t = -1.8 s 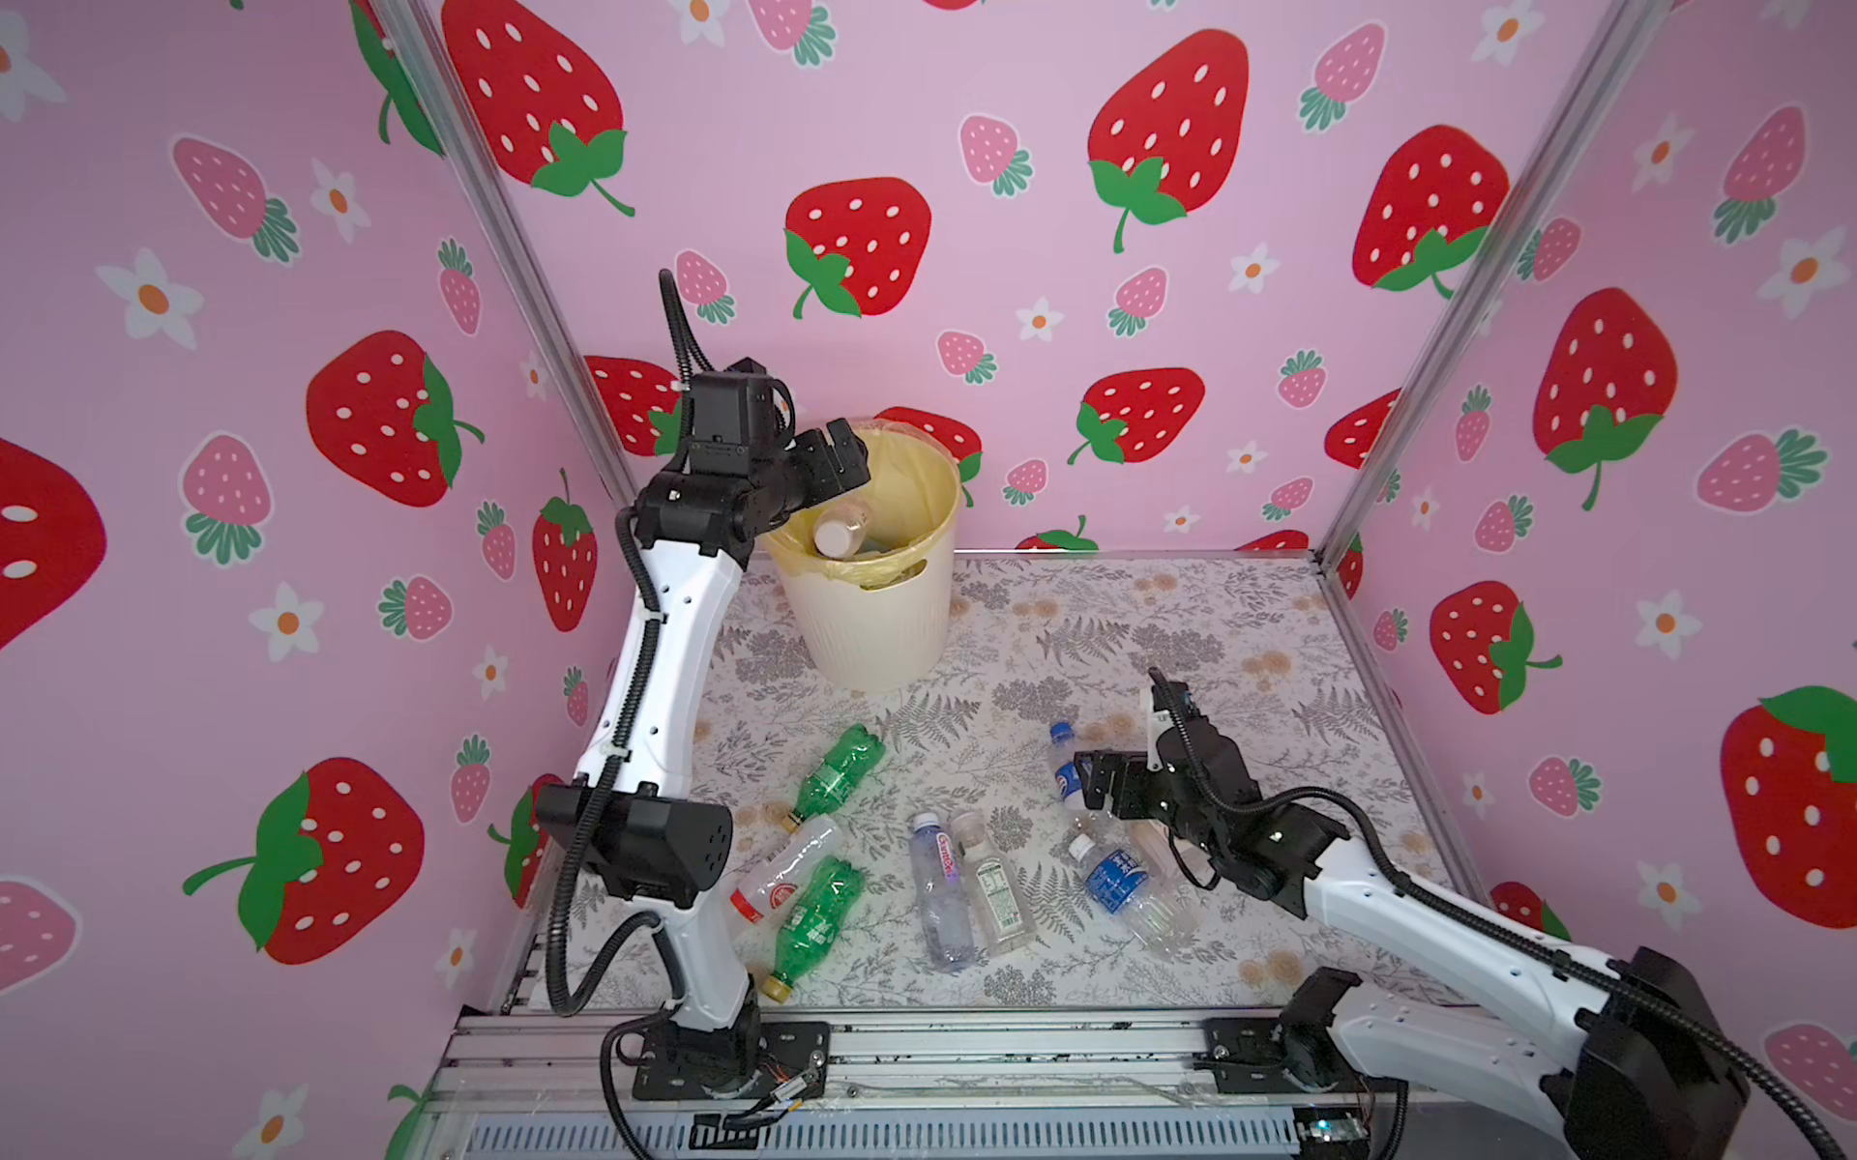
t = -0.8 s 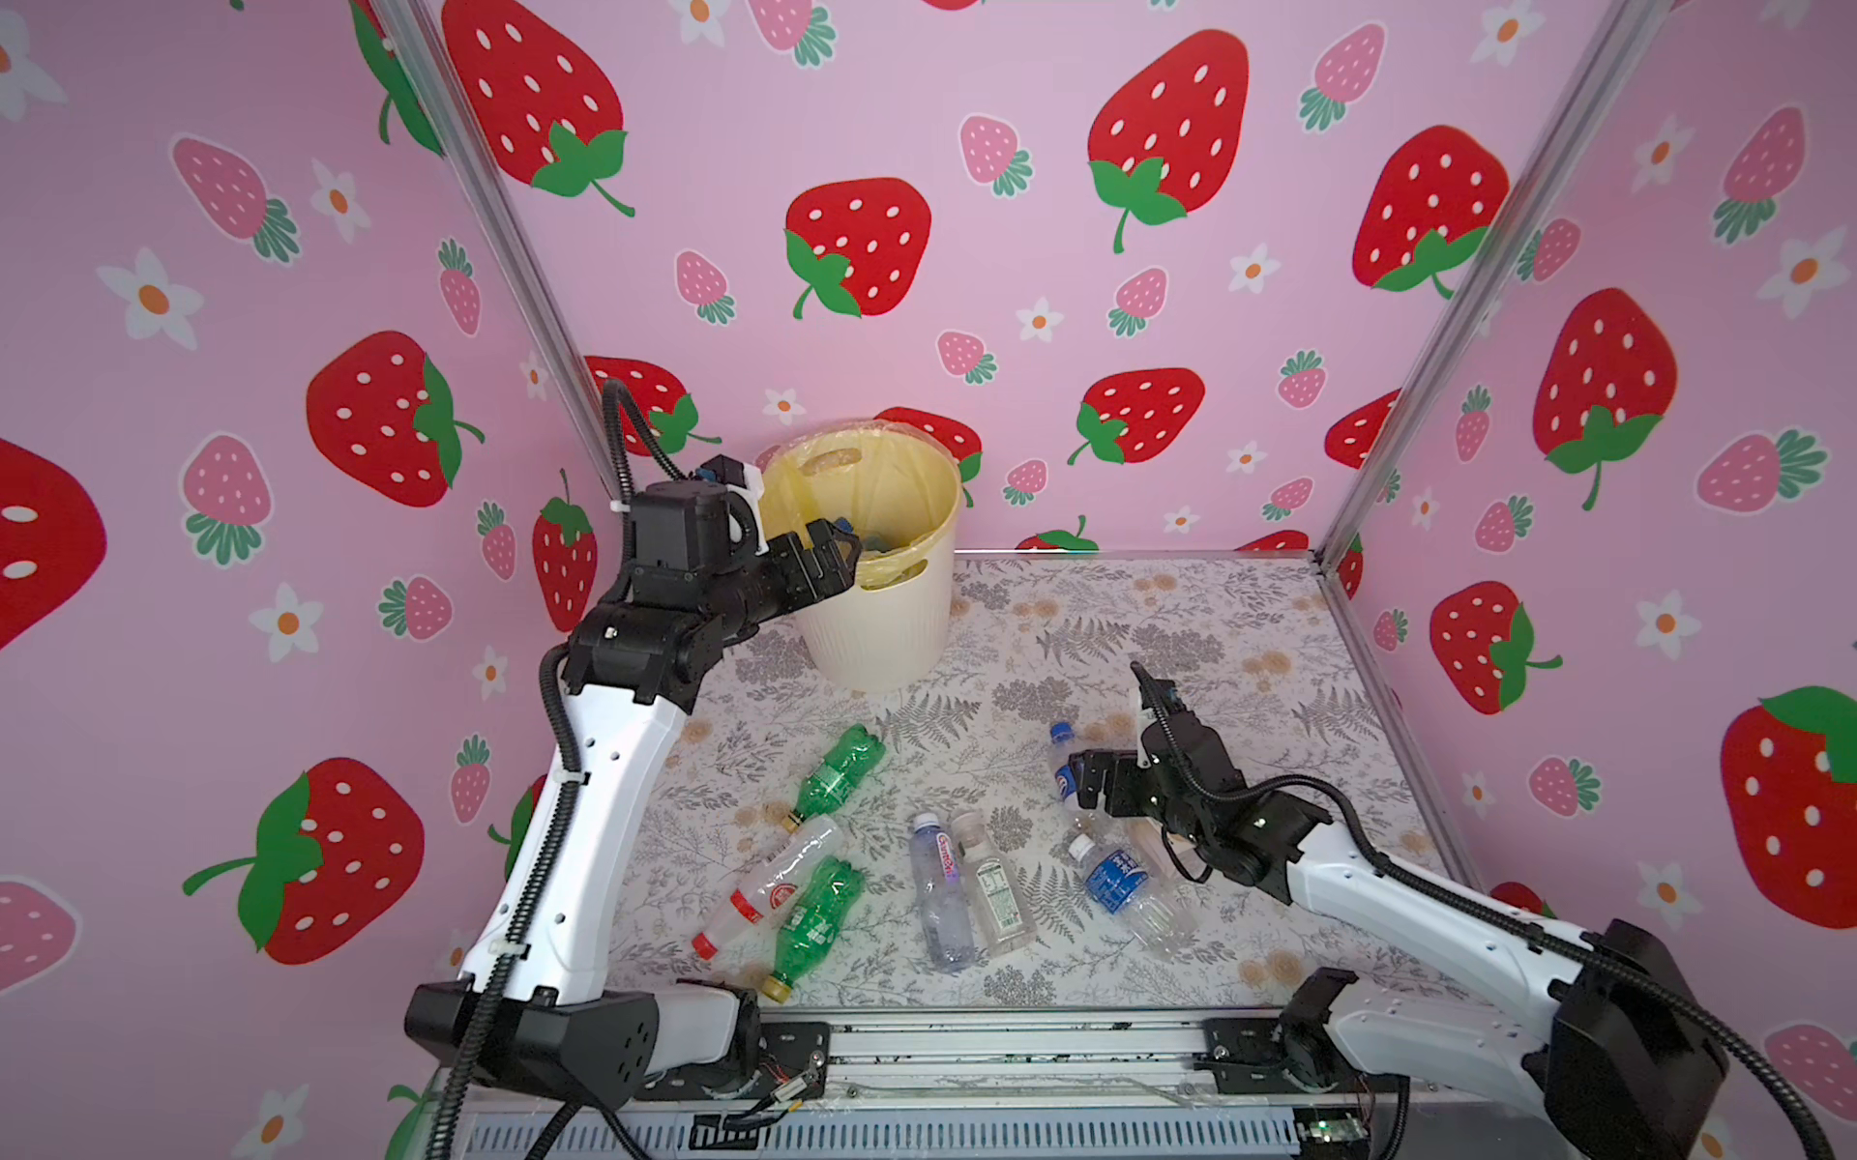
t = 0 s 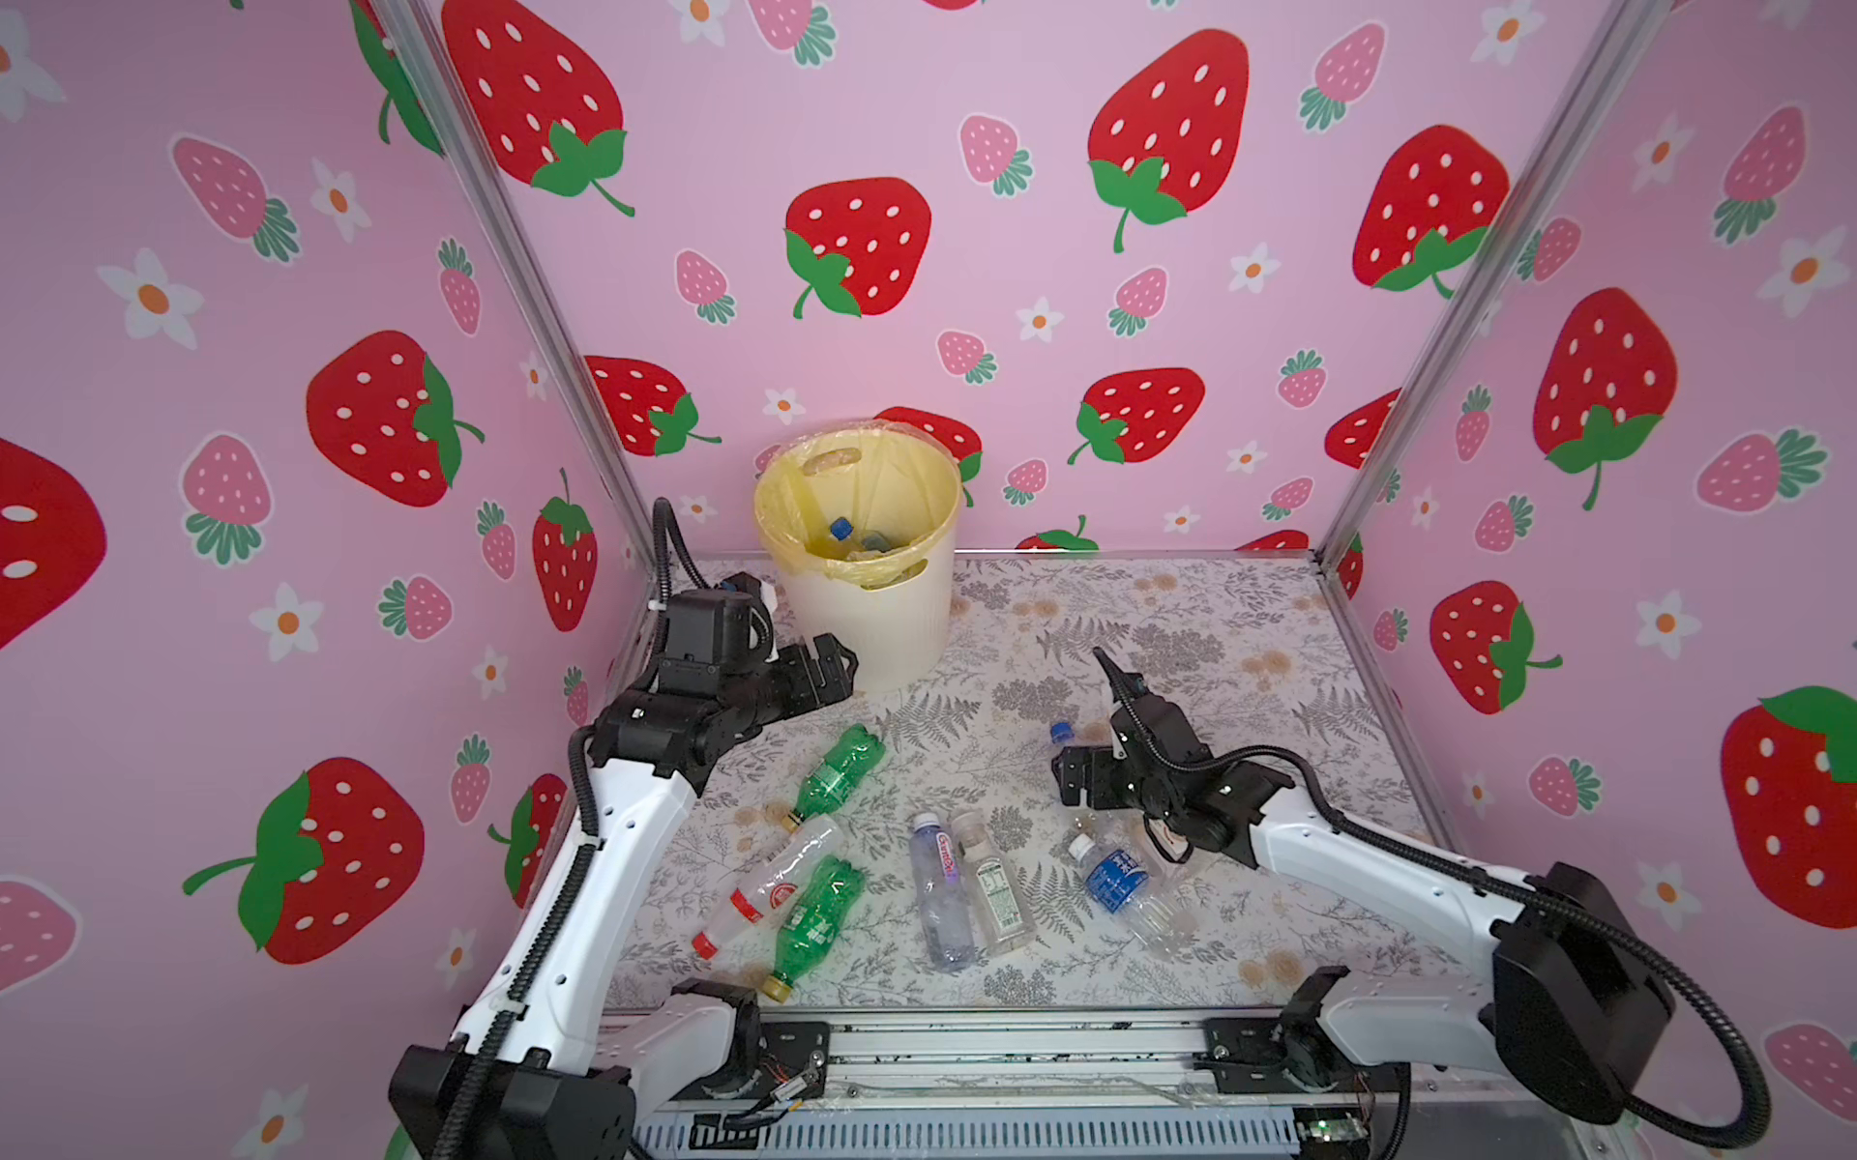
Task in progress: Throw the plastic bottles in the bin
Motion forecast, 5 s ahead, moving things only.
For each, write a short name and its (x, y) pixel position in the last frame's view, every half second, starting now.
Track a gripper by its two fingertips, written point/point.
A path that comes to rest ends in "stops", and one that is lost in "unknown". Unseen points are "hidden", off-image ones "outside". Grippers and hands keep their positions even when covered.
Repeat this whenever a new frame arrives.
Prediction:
blue-capped water bottle: (1071, 771) (1071, 771) (1071, 771) (1070, 770) (1066, 767) (1063, 739) (1060, 696) (1057, 652) (1038, 608) (1007, 563) (1006, 561)
robot's left gripper: (786, 684)/(856, 660) (782, 712)/(852, 689) (785, 718)/(855, 697) (782, 718)/(852, 695) (779, 725)/(848, 701) (778, 727)/(844, 700) stops
robot's right gripper: (1055, 759)/(1117, 764) (1055, 768)/(1118, 772) (1049, 780)/(1106, 783) (1046, 795)/(1095, 796) (1044, 794)/(1081, 795) (1043, 774)/(1078, 775) (1049, 742)/(1084, 745) (1040, 693)/(1074, 694) (1023, 630)/(1058, 630) (982, 576)/(1017, 573) (1002, 603)/(1035, 598)

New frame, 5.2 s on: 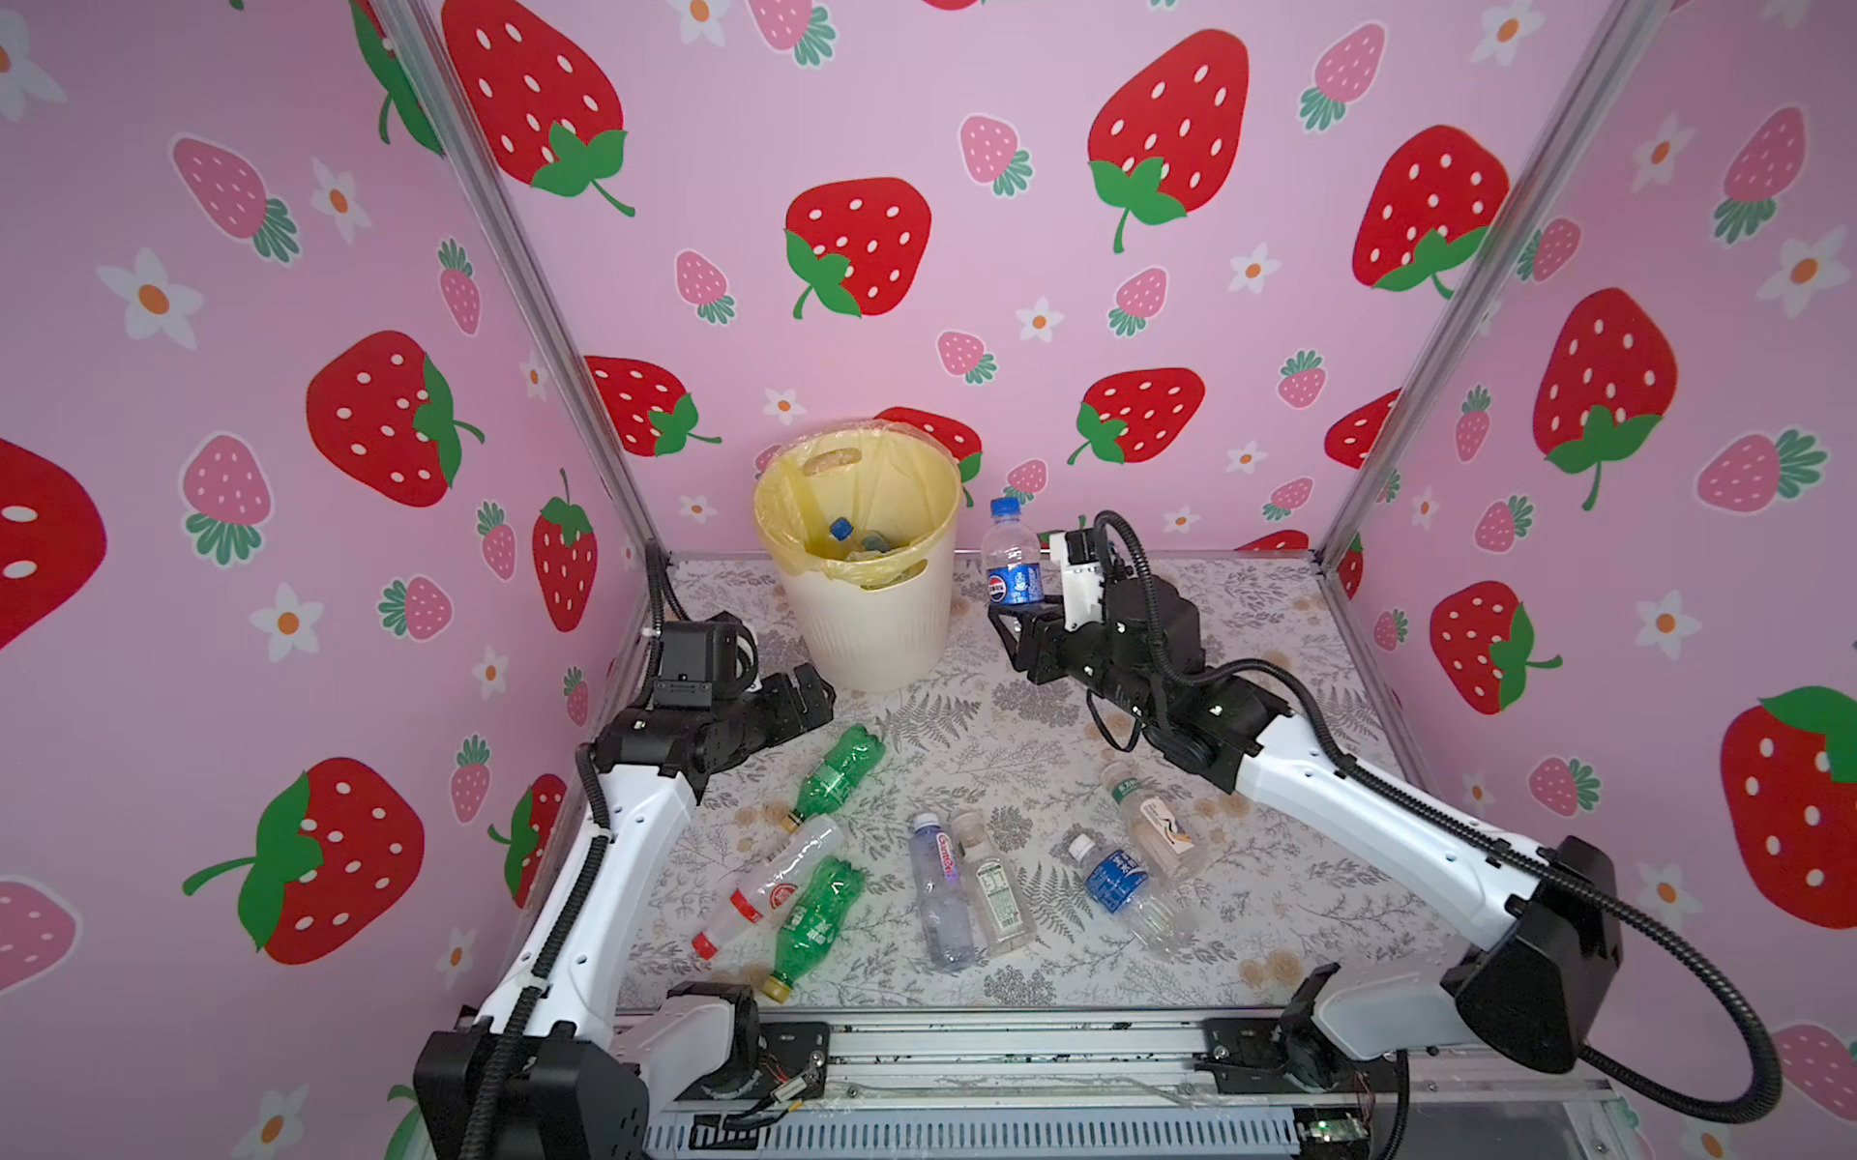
blue-capped water bottle: (1016, 574) (877, 454) hidden hidden hidden hidden hidden hidden hidden hidden hidden
robot's right gripper: (998, 610)/(1030, 604) (864, 463)/(923, 456) (880, 494)/(947, 485) (923, 543)/(988, 531) (972, 613)/(1036, 600) (1025, 670)/(1091, 663) (1084, 729)/(1152, 729) (1112, 783)/(1181, 790) (1121, 799)/(1190, 809) (1125, 819)/(1194, 830) (1124, 819)/(1190, 830)

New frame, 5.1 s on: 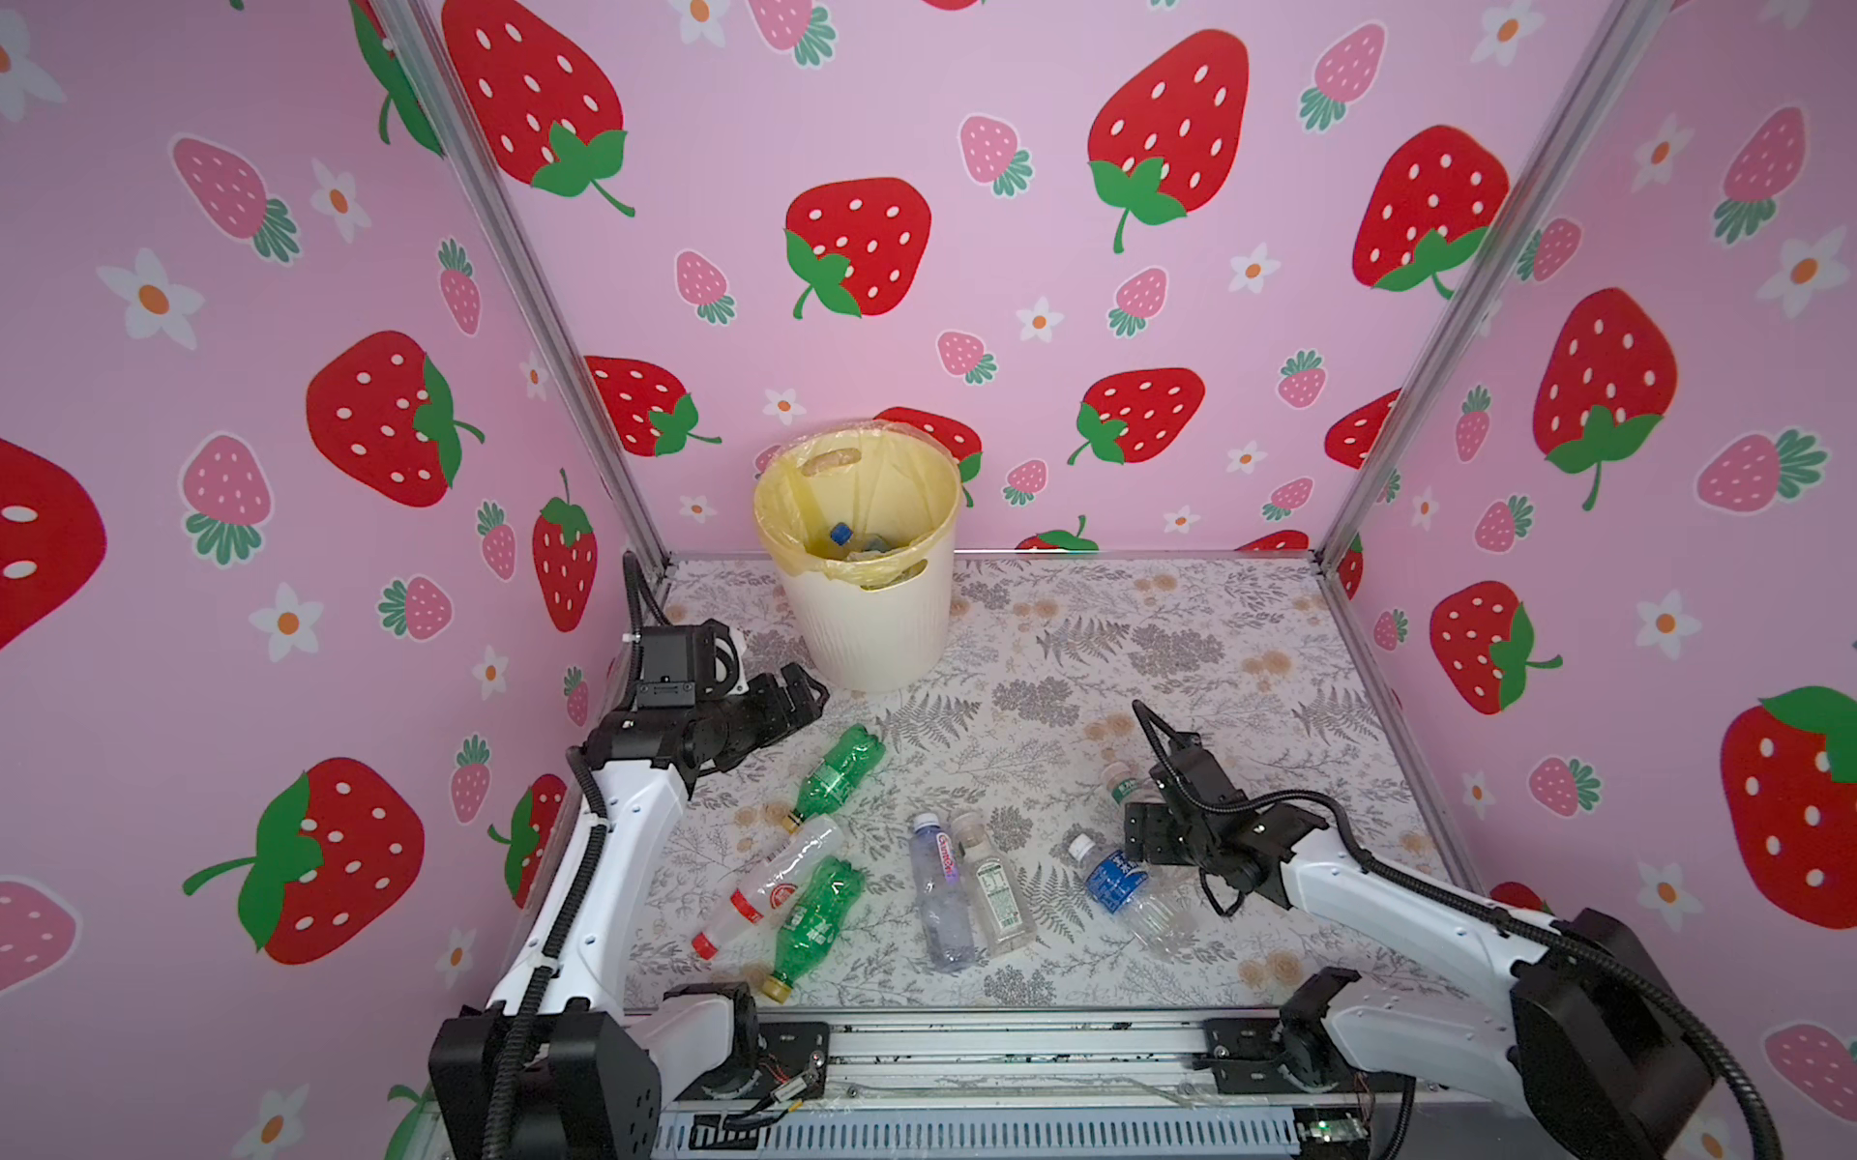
clear bottle with green band: (1155, 824) (1155, 791) (1145, 745) (1096, 642) (1052, 547) (1001, 490) (1012, 512) (1020, 551) (967, 511) hidden hidden
robot's right gripper: (1125, 820)/(1187, 829) (1135, 816)/(1176, 822) (1126, 750)/(1163, 755) (1079, 652)/(1113, 654) (1039, 563)/(1073, 563) (986, 509)/(1022, 504) (1001, 550)/(1036, 539) (1020, 595)/(1054, 581) (978, 582)/(1011, 567) (852, 444)/(918, 426) (897, 450)/(964, 427)

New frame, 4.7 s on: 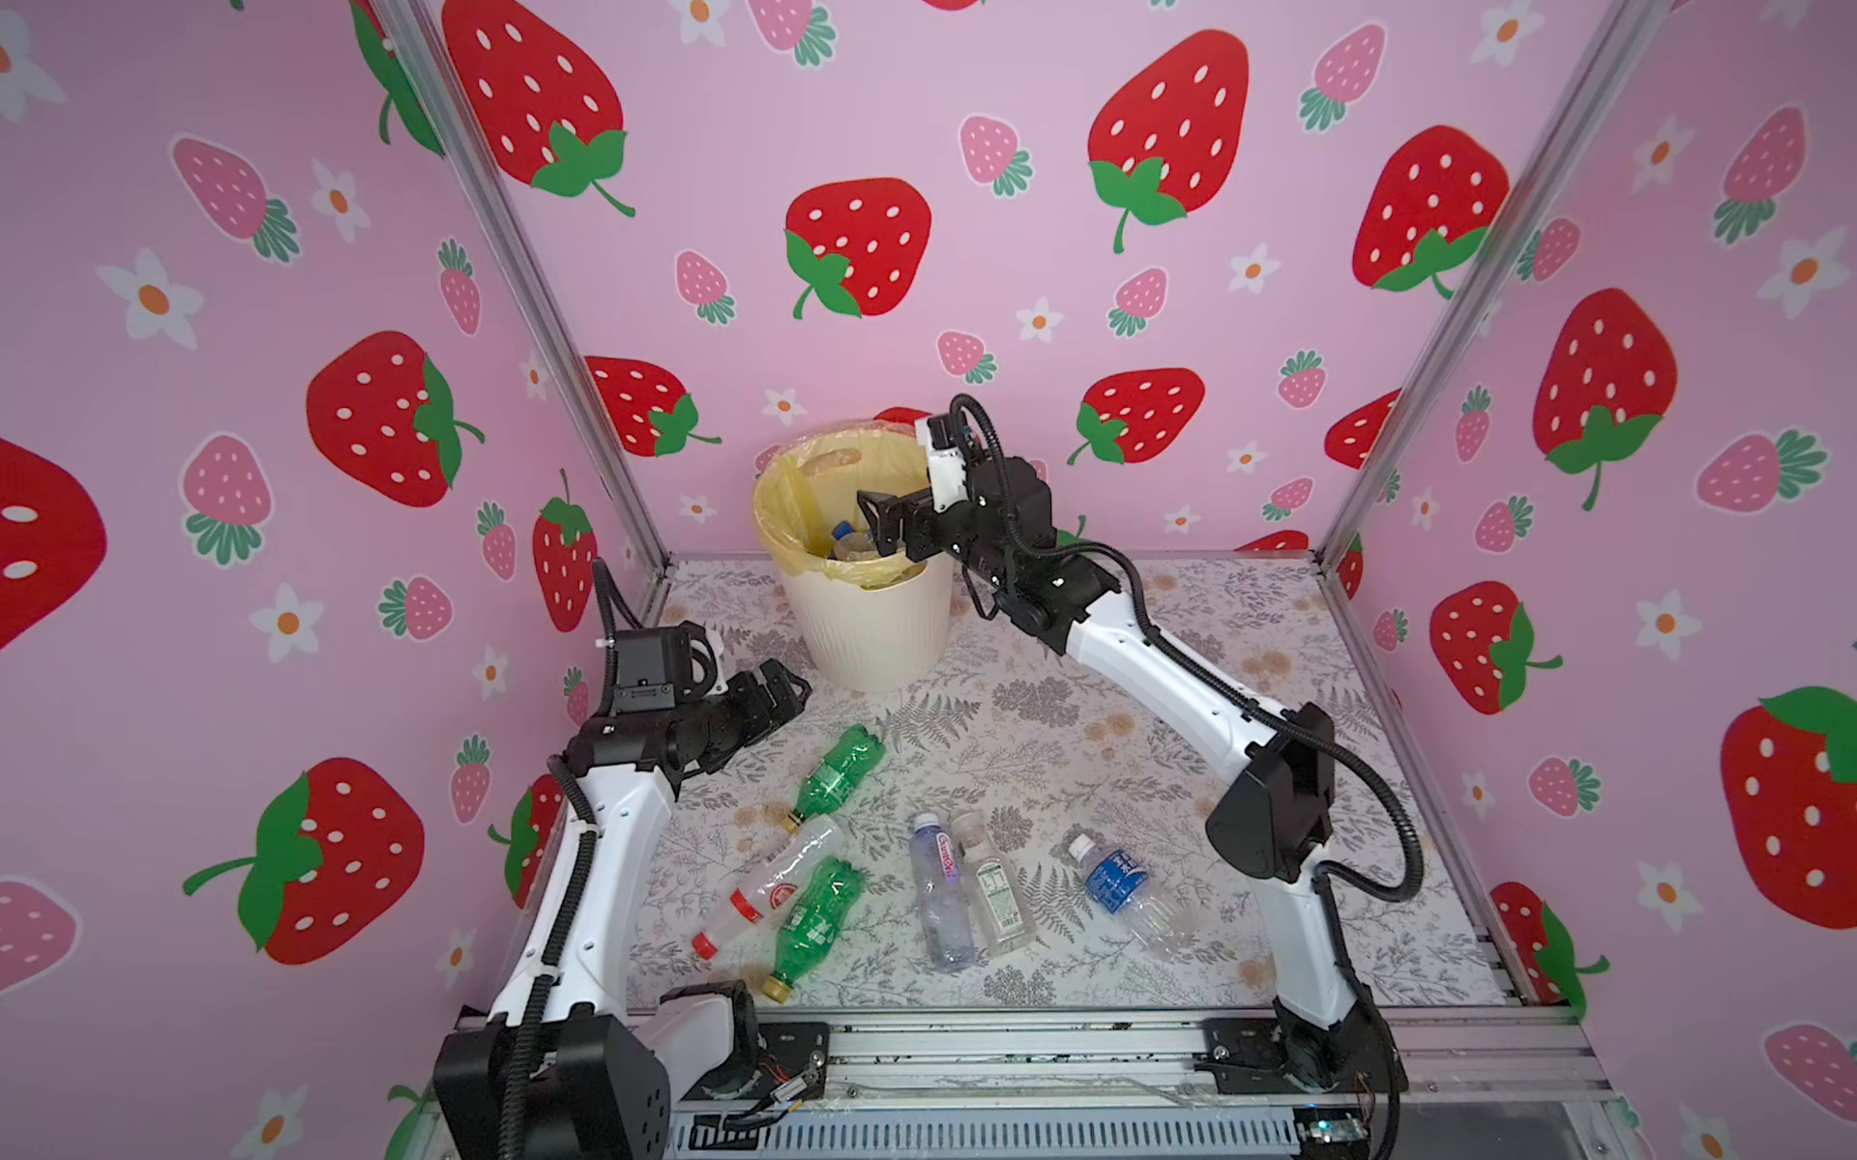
robot's left gripper: (750, 728)/(808, 688) (737, 728)/(791, 684) (744, 726)/(795, 681) (752, 727)/(804, 684) (797, 735)/(857, 702) (855, 780)/(924, 758) (866, 858)/(939, 844) (882, 896)/(952, 891) (888, 909)/(954, 909) stops
robot's right gripper: (868, 488)/(932, 470) (918, 479)/(983, 455) (956, 557)/(1021, 537) (990, 623)/(1054, 611) (1046, 673)/(1110, 668) (1078, 708)/(1140, 710) (1087, 720)/(1147, 726) (1111, 728)/(1171, 740) stops

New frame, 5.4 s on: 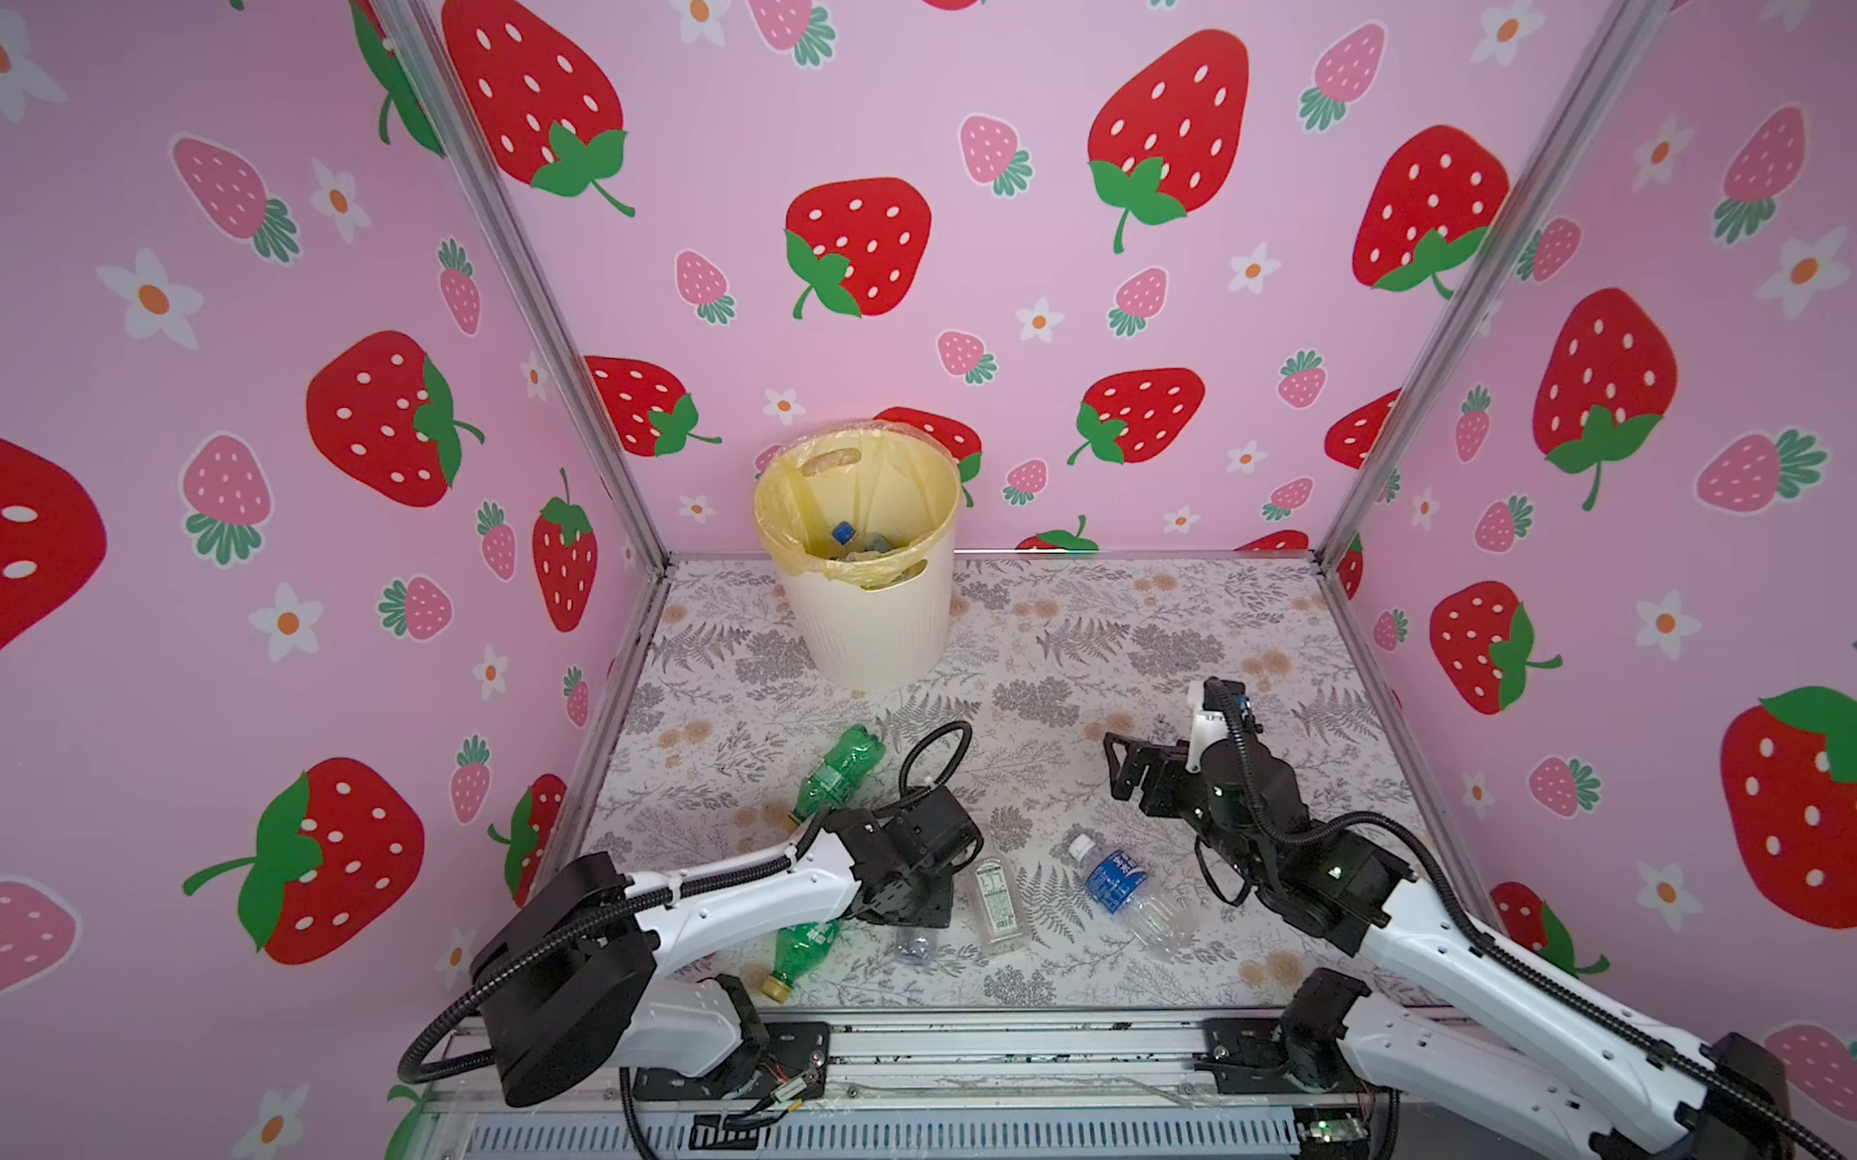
pale purple bottle with white cap: (920, 887) (920, 864) (904, 792) (873, 710) (830, 635) (815, 637) (801, 639) (791, 627) hidden hidden hidden
robot's left gripper: (904, 902)/(941, 904) (904, 878)/(942, 880) (906, 824)/(944, 827) (867, 744)/(905, 739) (815, 659)/(854, 651) (788, 608)/(827, 600) (786, 666)/(823, 657) (789, 670)/(825, 661) (814, 472)/(879, 447) (794, 468)/(871, 435) (785, 525)/(863, 497)
robot's right gripper: (1111, 737)/(1172, 750) (1111, 738)/(1171, 751) (1104, 741)/(1166, 755) (1091, 745)/(1151, 758) (1084, 746)/(1144, 759) (1077, 744)/(1138, 754) stops

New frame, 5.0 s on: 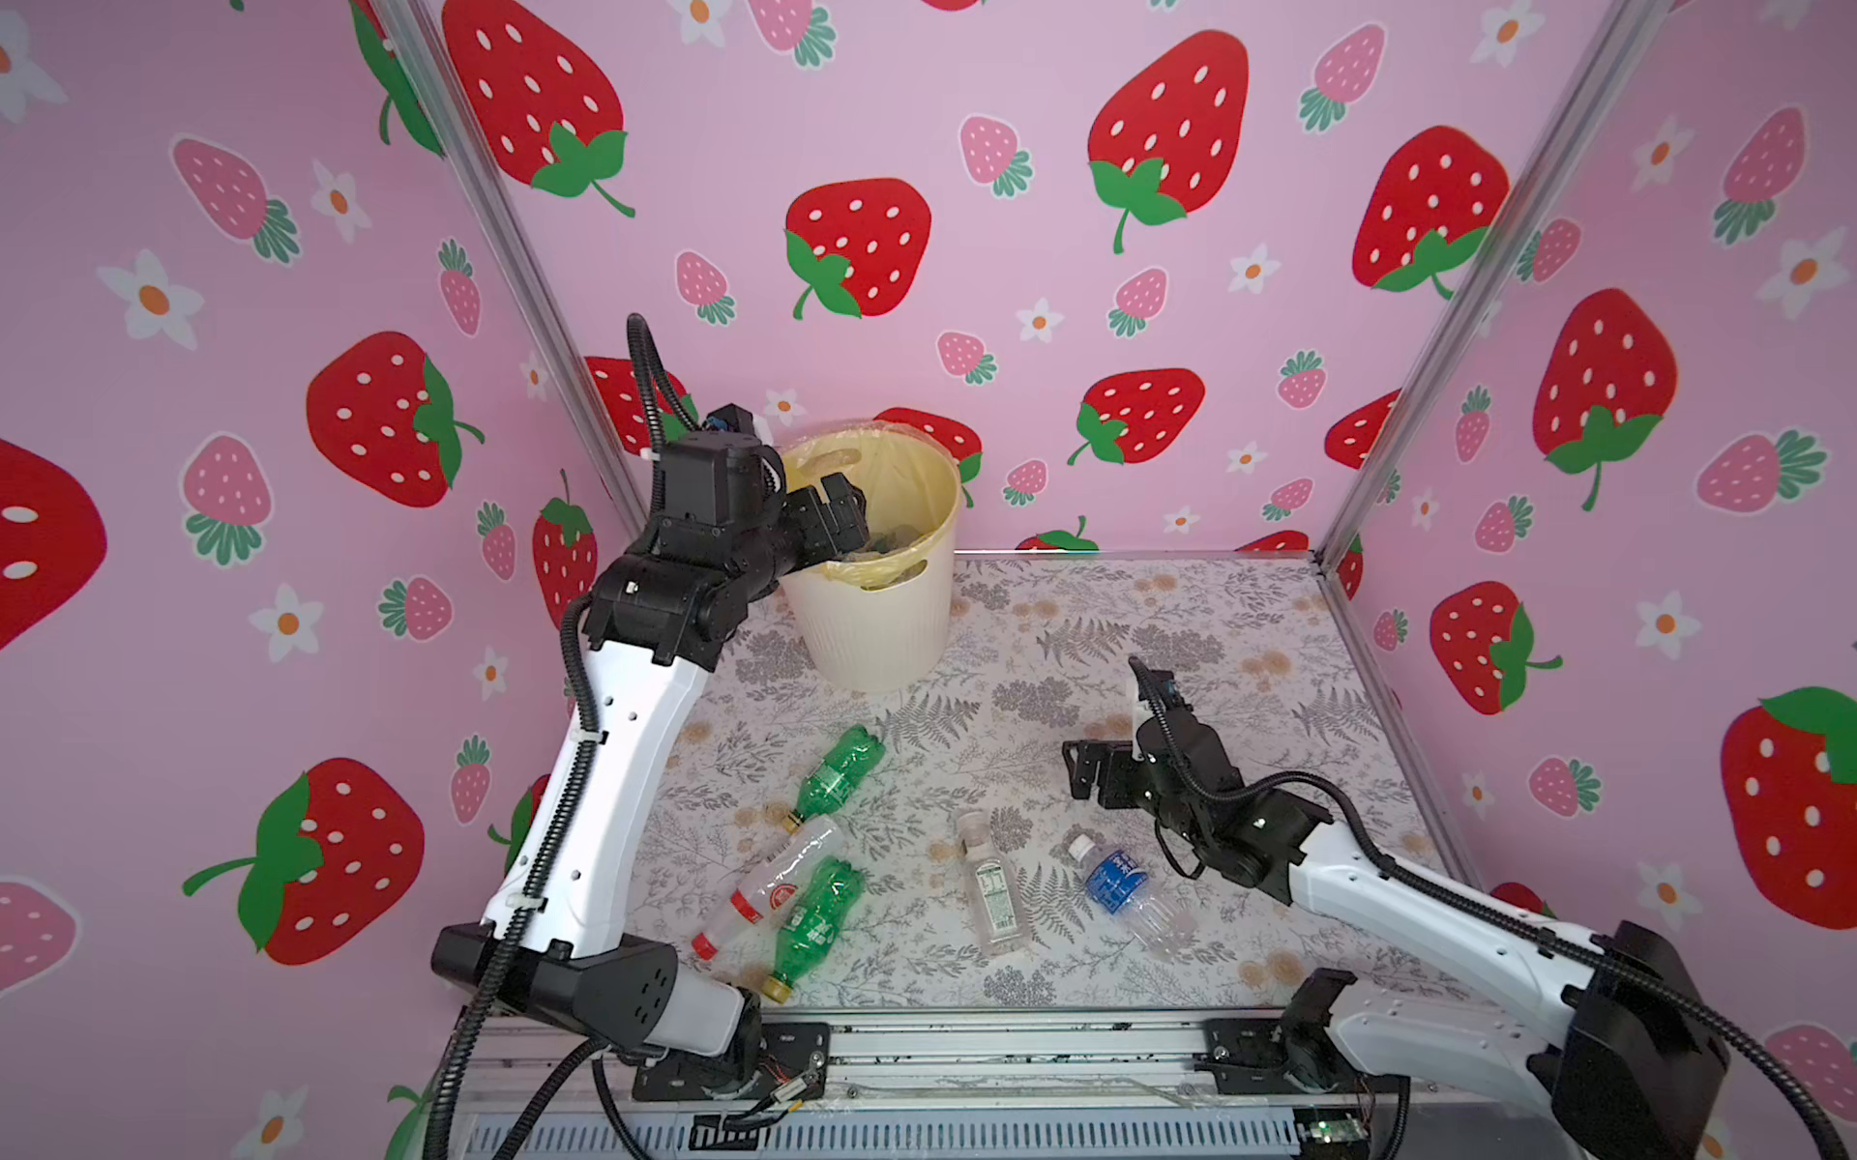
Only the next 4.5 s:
robot's left gripper: (785, 525)/(863, 497) (788, 576)/(865, 554) (796, 611)/(870, 594) (822, 663)/(893, 651) (830, 690)/(901, 682) stops
robot's right gripper: (1068, 742)/(1130, 749) (1069, 754)/(1133, 761) (1064, 768)/(1128, 773) (1065, 783)/(1128, 787) (1074, 806)/(1137, 811) (1069, 843)/(1134, 845) (1072, 875)/(1139, 875) (1080, 894)/(1144, 894) (1085, 906)/(1139, 907) (1083, 911)/(1122, 911)

